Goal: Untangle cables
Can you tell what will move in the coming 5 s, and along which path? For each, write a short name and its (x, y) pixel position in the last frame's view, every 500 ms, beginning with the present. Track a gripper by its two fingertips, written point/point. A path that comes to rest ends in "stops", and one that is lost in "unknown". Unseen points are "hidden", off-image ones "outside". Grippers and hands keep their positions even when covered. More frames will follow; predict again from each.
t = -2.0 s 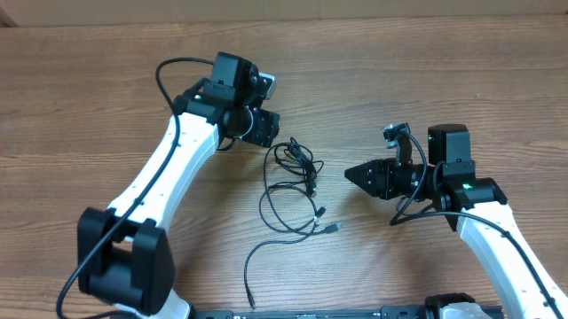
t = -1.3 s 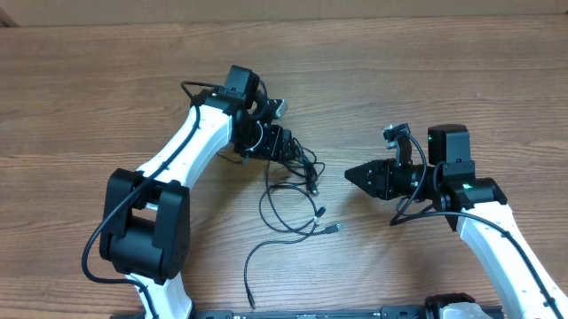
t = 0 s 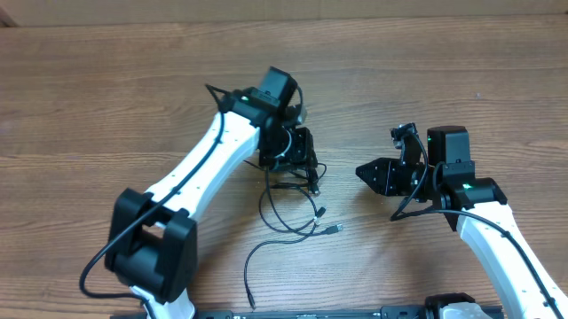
black cable with slim plug: (288, 202) (288, 203) (289, 204) (303, 206) stops
black USB cable with white tag: (294, 184) (295, 185) (296, 185) (315, 187) (321, 190) (321, 194) (321, 195) (324, 192) (323, 191) stops
robot's left gripper: (298, 168)/(315, 165) (296, 167)/(306, 164) (305, 167)/(305, 167) (327, 177)/(327, 177) (330, 183)/(330, 183) (336, 188)/(337, 188) (334, 196)/(334, 196) (324, 188)/(325, 189) (320, 183)/(320, 183) (322, 187)/(322, 187) (327, 181)/(328, 181)
robot's right gripper: (360, 172)/(367, 172) (361, 172)/(369, 173) (358, 172)/(369, 173) (355, 170)/(365, 170) (359, 166)/(370, 166) (351, 173)/(360, 171) (352, 167)/(353, 167) (363, 181)/(363, 181) (397, 192)/(397, 192) (351, 182)/(371, 179) (348, 186)/(355, 182)

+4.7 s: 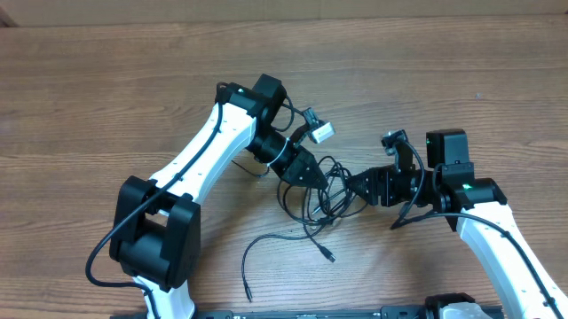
black cable with slim plug: (308, 208) (306, 203) (304, 199) (301, 195) (303, 188) (304, 184) stops
black USB cable with white tag: (323, 192) (320, 186) (317, 180) (313, 175) (315, 167) (317, 163) (317, 162) (317, 162) (318, 166) stops
robot's left gripper: (327, 186)/(327, 186) (319, 170)/(319, 170) (310, 161)/(310, 161) (308, 159)/(308, 159) (315, 150)/(315, 150) (316, 145)/(316, 145) (316, 145)/(316, 145) (317, 144)/(317, 144) (325, 151)/(325, 151) (330, 154)/(330, 154) (325, 149)/(325, 149)
robot's right gripper: (348, 183)/(364, 178) (351, 187)/(351, 187) (354, 190)/(354, 190) (376, 184)/(391, 188) (349, 174)/(358, 171) (347, 164)/(356, 158) (354, 163)/(360, 161) (356, 164)/(364, 161) (352, 165)/(359, 161) (352, 167)/(359, 164) (354, 168)/(362, 166)

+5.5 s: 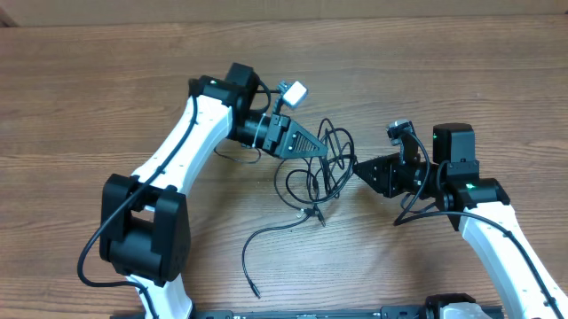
black cable with slim plug: (308, 184) (310, 186) (312, 183) (324, 191) (321, 191) (315, 191) (324, 199) (328, 197) stops
black USB cable with white tag: (322, 164) (325, 166) (327, 162) (336, 171) (331, 173) (325, 174) (319, 184) (323, 174) stops
robot's left gripper: (328, 151)/(328, 151) (343, 151)/(343, 151) (350, 141)/(350, 141) (326, 145)/(327, 145) (295, 143)/(295, 143) (247, 149)/(247, 149) (191, 145)/(195, 144) (222, 129)/(238, 125) (313, 140)/(337, 152) (344, 145)/(368, 163) (359, 175)/(377, 192)
robot's right gripper: (356, 169)/(363, 166) (353, 168)/(360, 165) (347, 156)/(347, 156) (389, 183)/(390, 183) (403, 185)/(405, 187) (404, 190)/(405, 191) (412, 201)/(413, 202) (404, 192)/(412, 197) (385, 188)/(418, 209) (431, 190)/(458, 222) (429, 192)/(457, 224)

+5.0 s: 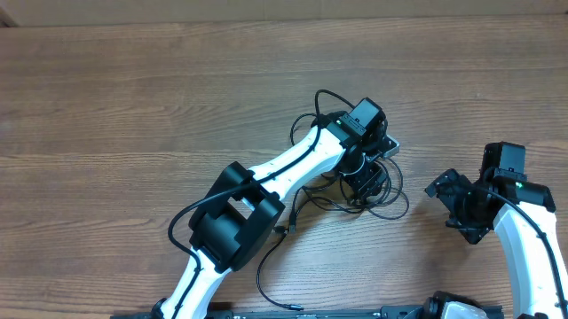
black cable with slim plug: (328, 197) (328, 197) (324, 195) (316, 191) (309, 188) (309, 188) (310, 190) (322, 196) (333, 202) stops
black USB cable with white tag: (323, 174) (323, 174) (320, 172) (314, 168) (309, 166) (309, 166) (311, 166) (316, 168) (320, 170) stops
robot's left gripper: (359, 175)/(377, 192) (370, 182)/(371, 183) (351, 169)/(351, 169) (351, 132)/(351, 132) (341, 145)/(342, 145) (340, 145)/(340, 145) (335, 148)/(335, 148) (259, 132)/(259, 133) (274, 122)/(291, 125) (339, 142)/(357, 153) (354, 165)/(373, 179)
robot's right gripper: (429, 192)/(457, 224) (425, 191)/(453, 224) (414, 188)/(439, 211) (374, 179)/(401, 190) (364, 167)/(386, 173) (371, 164)/(393, 173) (372, 176)/(389, 185) (415, 190)/(435, 208) (399, 186)/(420, 202) (402, 185)/(428, 205) (407, 179)/(434, 199)

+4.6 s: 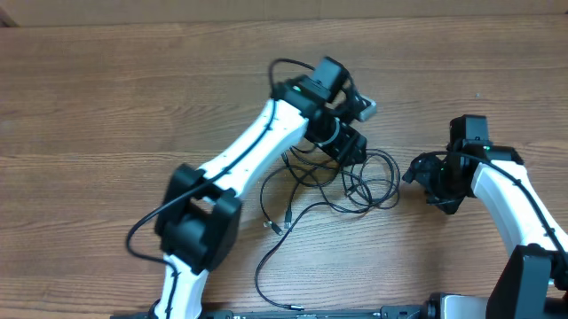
black cable with slim plug: (333, 202) (333, 202) (334, 203) (332, 202) (318, 187) (313, 182) (314, 185) stops
black USB cable with white tag: (320, 170) (320, 170) (320, 170) (320, 170) (312, 161) (309, 157) (310, 159) stops
robot's left gripper: (346, 148)/(365, 161) (353, 167)/(371, 180) (372, 172)/(375, 174) (374, 175)/(374, 175) (355, 113)/(355, 113) (354, 131)/(354, 131) (356, 136)/(356, 136) (350, 138)/(351, 138) (346, 140)/(346, 140) (343, 141)/(343, 141) (329, 139)/(329, 139)
robot's right gripper: (406, 180)/(431, 200) (407, 180)/(434, 200) (407, 182)/(434, 202) (406, 186)/(434, 206) (389, 175)/(417, 190) (363, 161)/(388, 171) (360, 160)/(386, 171) (355, 164)/(380, 171) (357, 164)/(363, 166) (365, 163)/(368, 164) (364, 164)/(369, 165)

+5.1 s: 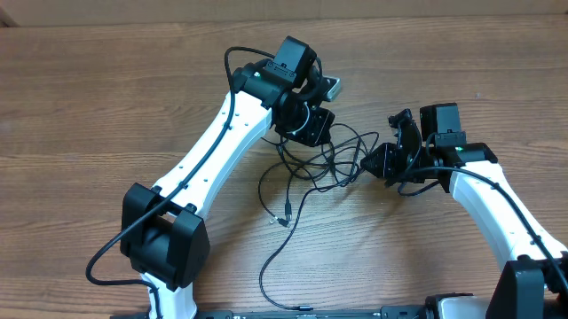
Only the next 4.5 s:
black cable with slim plug: (314, 189) (313, 189) (313, 191) (312, 191) (312, 191) (314, 191) (314, 192) (315, 196) (316, 203) (318, 209)
black USB cable with white tag: (311, 163) (310, 163) (309, 165) (309, 165) (309, 165) (310, 165) (312, 166) (311, 168) (311, 171) (311, 175)
robot's left gripper: (328, 140)/(328, 140) (321, 141)/(321, 141) (320, 141)/(320, 141) (320, 141)/(320, 141) (320, 141)/(320, 141) (324, 141)/(324, 141) (327, 144)/(341, 151) (307, 143)/(333, 154) (269, 130)/(303, 138) (268, 134)/(305, 141)
robot's right gripper: (364, 164)/(369, 165) (362, 168)/(362, 168) (361, 193)/(361, 193) (359, 189)/(367, 190) (357, 173)/(365, 175) (367, 171)/(375, 173) (367, 175)/(375, 178) (343, 169)/(349, 171) (324, 175)/(330, 175) (360, 189)/(375, 193)

